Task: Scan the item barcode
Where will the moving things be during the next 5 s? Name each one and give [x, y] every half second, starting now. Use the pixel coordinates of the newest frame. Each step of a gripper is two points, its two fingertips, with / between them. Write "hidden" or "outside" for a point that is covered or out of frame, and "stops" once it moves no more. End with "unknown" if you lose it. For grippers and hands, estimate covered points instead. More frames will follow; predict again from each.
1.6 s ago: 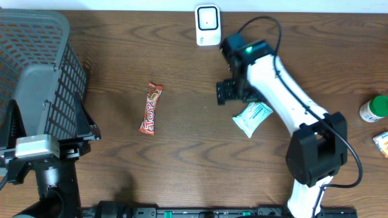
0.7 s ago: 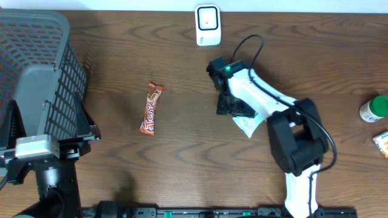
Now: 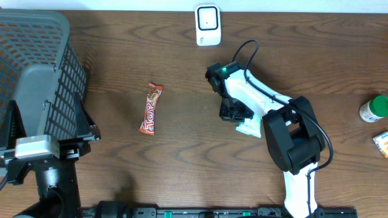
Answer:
light teal wipes packet: [252, 118] [251, 118] [251, 117] [251, 115] [252, 115] [253, 116] [248, 121] [203, 135] [170, 146] [179, 150] [180, 149]
robot's right gripper: [242, 122]/[242, 122] [229, 117]/[249, 117] [219, 126]/[242, 121] [227, 130]/[246, 123] [235, 129]/[251, 122] [250, 127]/[250, 126] [249, 131]/[249, 131] [192, 142]/[192, 142] [172, 151]/[172, 151] [182, 153]/[182, 153] [182, 150]/[202, 138]

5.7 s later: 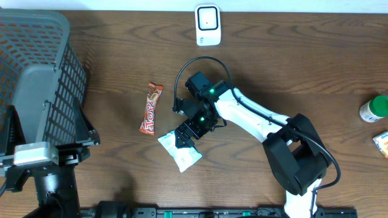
light teal wipes packet: [180, 149] [180, 150] [177, 152] [177, 151] [178, 142] [181, 145] [181, 145] [181, 145] [181, 145] [176, 150] [166, 140]
robot's right gripper: [177, 147]/[194, 132] [172, 154]/[188, 142] [175, 154]/[187, 148] [182, 153]/[182, 153] [180, 135]/[180, 135] [171, 131]/[181, 125] [171, 140]/[193, 128] [173, 140]/[193, 128] [172, 148]/[188, 142] [179, 152]/[179, 152] [167, 139]/[167, 139]

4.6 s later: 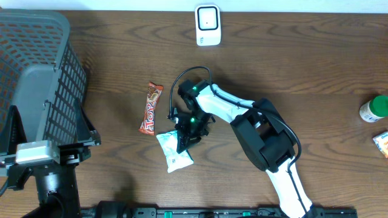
light teal wipes packet: [175, 151] [165, 139] [161, 133] [173, 117] [193, 144] [198, 153] [199, 153] [199, 153] [198, 146] [195, 121] [194, 115]
robot's right gripper: [179, 152]/[179, 152] [165, 139]/[165, 139] [167, 132]/[167, 132] [181, 114]/[181, 114] [187, 118]/[187, 118] [185, 132]/[208, 118] [199, 152]/[201, 151] [197, 173]/[199, 172] [191, 167]/[194, 166] [199, 130]/[202, 130] [176, 127]/[184, 126]

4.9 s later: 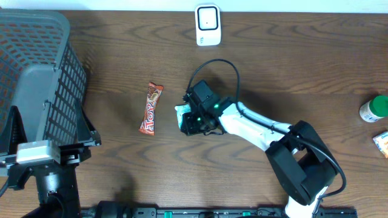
light teal wipes packet: [194, 115] [195, 114] [195, 114] [194, 116] [190, 127] [181, 130] [182, 130] [183, 131] [193, 131] [209, 124] [231, 121]
robot's right gripper: [181, 129]/[188, 128] [170, 110]/[181, 107] [201, 85]/[210, 84] [207, 98]/[207, 98] [203, 133]/[205, 133] [189, 124]/[212, 126] [172, 126]/[198, 134] [185, 123]/[194, 128] [196, 126]/[196, 126] [213, 113]/[213, 114] [240, 115]/[240, 115]

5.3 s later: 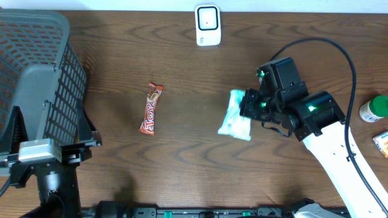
light teal wipes packet: [237, 115] [235, 81] [228, 51] [220, 24] [209, 11] [205, 16] [197, 29] [214, 44] [268, 61] [322, 78] [345, 90]
robot's left gripper: [20, 106]/[76, 99] [20, 106]/[76, 99] [20, 106]/[76, 99] [20, 106]/[76, 99] [23, 106]/[79, 99] [29, 97]/[83, 91] stops
robot's right gripper: [244, 103]/[244, 103] [234, 81]/[235, 81] [214, 36]/[214, 36] [219, 23]/[219, 23] [204, 4]/[204, 4] [199, 15]/[199, 14] [188, 25]/[188, 25] [204, 41]/[204, 40] [276, 48]/[277, 48] [333, 70]/[334, 70] [348, 76]/[348, 76]

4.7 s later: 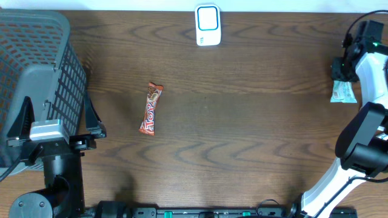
light teal wipes packet: [344, 85] [345, 94] [347, 103] [347, 107] stops
red candy bar: [151, 108] [151, 108] [151, 108] [151, 108] [151, 108] [151, 108] [151, 108] [153, 109] [155, 111] [202, 123] [222, 140]
robot's left gripper: [31, 97]/[84, 91] [32, 97]/[85, 92] [32, 97]/[85, 92] [32, 97]/[85, 92] [31, 97]/[85, 92] [25, 106]/[80, 100] [20, 115]/[76, 107] [20, 115]/[76, 107] [17, 115]/[74, 107] [4, 126]/[59, 110] [5, 126]/[59, 110]
robot's right gripper: [344, 74]/[345, 74] [347, 77]/[347, 77] [340, 91]/[361, 95] [309, 41]/[335, 49] [195, 82]/[218, 84] [144, 116]/[167, 111] [140, 110]/[162, 106] [141, 111]/[160, 109] [156, 114]/[156, 114] [218, 122]/[218, 122] [223, 148]/[223, 148]

